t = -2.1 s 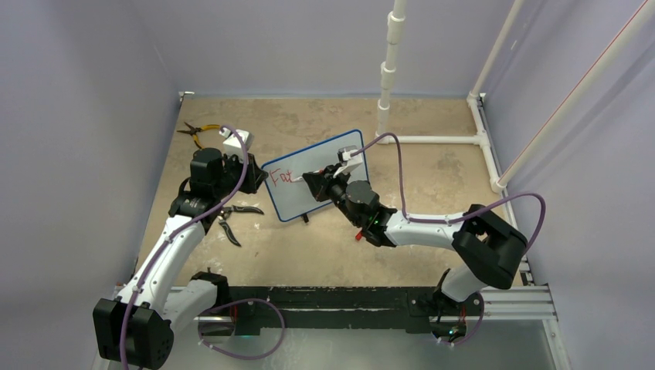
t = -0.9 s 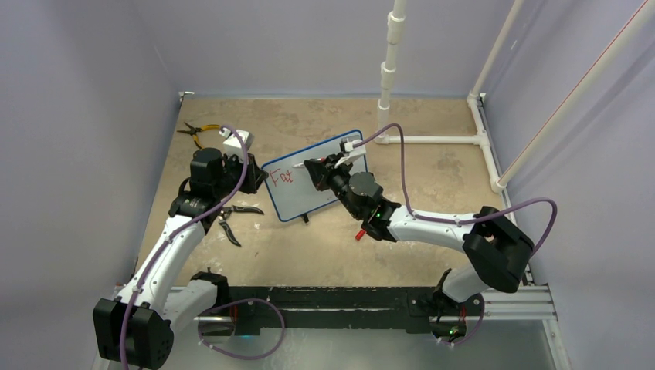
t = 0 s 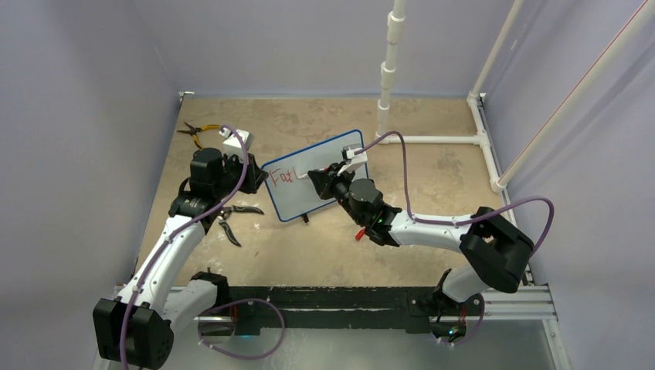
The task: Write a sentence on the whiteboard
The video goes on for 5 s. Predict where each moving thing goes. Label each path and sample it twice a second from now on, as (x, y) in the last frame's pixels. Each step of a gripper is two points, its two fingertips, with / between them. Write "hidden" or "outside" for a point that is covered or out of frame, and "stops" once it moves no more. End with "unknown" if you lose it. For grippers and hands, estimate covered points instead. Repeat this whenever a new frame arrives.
red marker with white barrel: (314, 173) (314, 172) (312, 169) (315, 168) (318, 170) (320, 175) (331, 160) (331, 161) (330, 164) stops
robot's right gripper: (311, 170)/(313, 169) (310, 168)/(312, 167) (310, 165)/(312, 165) (313, 164)/(314, 163) (315, 166)/(317, 166) (317, 171)/(318, 171) (328, 158)/(330, 157) (328, 159)/(329, 158) (325, 160)/(327, 160) stops

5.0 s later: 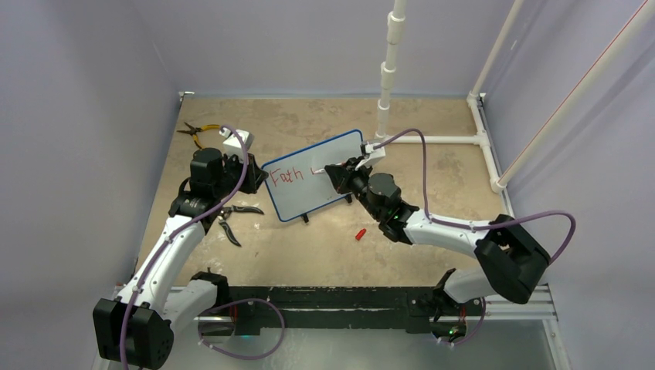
red marker with white barrel: (331, 168) (329, 158) (329, 159) (330, 160) (331, 161) (332, 166) (332, 166) (332, 163) (334, 160) (338, 166) (343, 162)
robot's right gripper: (328, 165)/(329, 164) (326, 155)/(327, 155) (324, 156)/(325, 156) (328, 156)/(329, 156) (328, 158)/(330, 158) (330, 163)/(331, 163) (329, 163)/(331, 163) (329, 159)/(330, 159) (332, 157)/(333, 156) (335, 162)/(337, 162) (340, 160)/(342, 160)

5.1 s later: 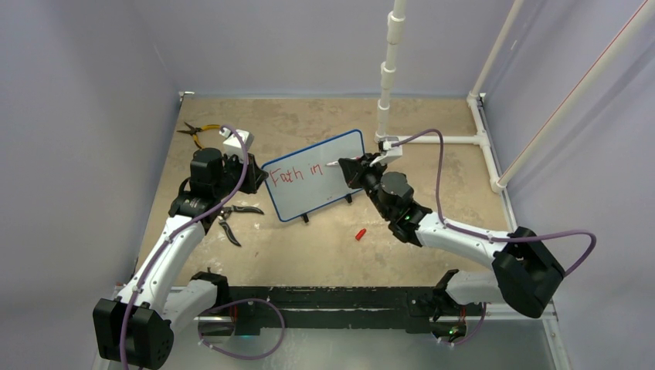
red marker with white barrel: (344, 160) (350, 158) (349, 158) (351, 158) (354, 154) (353, 155) (348, 163) (351, 160) (357, 152) stops
robot's right gripper: (342, 158)/(344, 158) (347, 151)/(348, 151) (346, 151)/(348, 151) (349, 156)/(350, 156) (353, 148)/(355, 148) (351, 150)/(353, 150) (345, 161)/(347, 161) (350, 155)/(351, 155) (355, 149)/(356, 149) stops

